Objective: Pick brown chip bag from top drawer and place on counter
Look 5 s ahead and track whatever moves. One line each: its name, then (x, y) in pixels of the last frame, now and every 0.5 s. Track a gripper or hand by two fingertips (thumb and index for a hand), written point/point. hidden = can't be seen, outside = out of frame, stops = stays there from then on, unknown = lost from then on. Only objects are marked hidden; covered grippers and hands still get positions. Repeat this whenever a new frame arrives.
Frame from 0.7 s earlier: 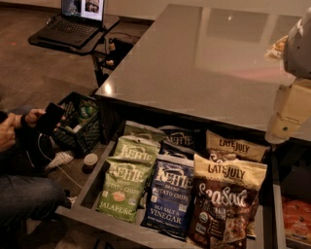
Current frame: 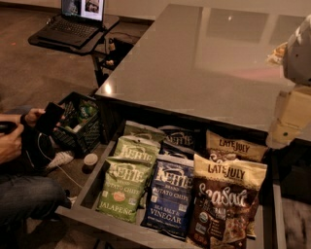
black VR controller: (4, 132) (3, 131) (1, 130) hidden (1, 118) (6, 117) (14, 116) (20, 115) (25, 115) (24, 122) (24, 126)
robot gripper: (274, 146)/(269, 61) (280, 162)/(270, 77) (286, 178)/(271, 92) (278, 191)/(259, 106) (269, 199)/(251, 114) (251, 210)/(233, 130) (240, 213)/(226, 138) (232, 211)/(224, 144) (228, 206)/(223, 146) (228, 206)/(225, 151) (234, 212)/(231, 158)
hand on the left: (21, 125)/(20, 132) (18, 124)/(19, 129) (15, 122)/(18, 126) outside (12, 110)/(14, 118) (21, 111)/(23, 117) (31, 110)/(34, 115) (39, 109)/(42, 114) (42, 109)/(43, 118) (43, 118)/(42, 125) (43, 124)/(41, 131)

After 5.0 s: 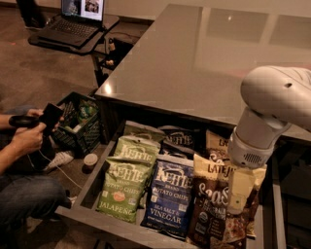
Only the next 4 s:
brown Late July chip bag: (225, 205) (225, 207) (227, 207) (229, 207) (234, 201) (240, 193) (246, 185) (246, 177) (237, 166)
black smartphone: (50, 119) (49, 119) (49, 120) (48, 121) (48, 121) (48, 122) (49, 123) (48, 124) (46, 126)
black VR controller: (24, 126) (16, 128) hidden hidden hidden hidden hidden hidden hidden
robot gripper: (234, 212)/(231, 158) (233, 203)/(232, 173) (233, 197)/(234, 178) (235, 191)/(237, 180) (244, 184)/(247, 174) (256, 176)/(260, 165) (269, 168)/(273, 156) (270, 161)/(275, 148) (262, 152)/(267, 139)
hand on the left: (43, 124)/(41, 131) (35, 125)/(37, 131) (22, 125)/(25, 131) (6, 125)/(9, 130) outside outside outside outside outside
hand on the right: (43, 113)/(63, 108) (42, 113)/(63, 108) (42, 114)/(62, 109) (42, 115)/(61, 110) (43, 115)/(61, 110) (43, 116)/(61, 111) (44, 116)/(61, 111) (45, 116)/(60, 117) (48, 116)/(58, 133)

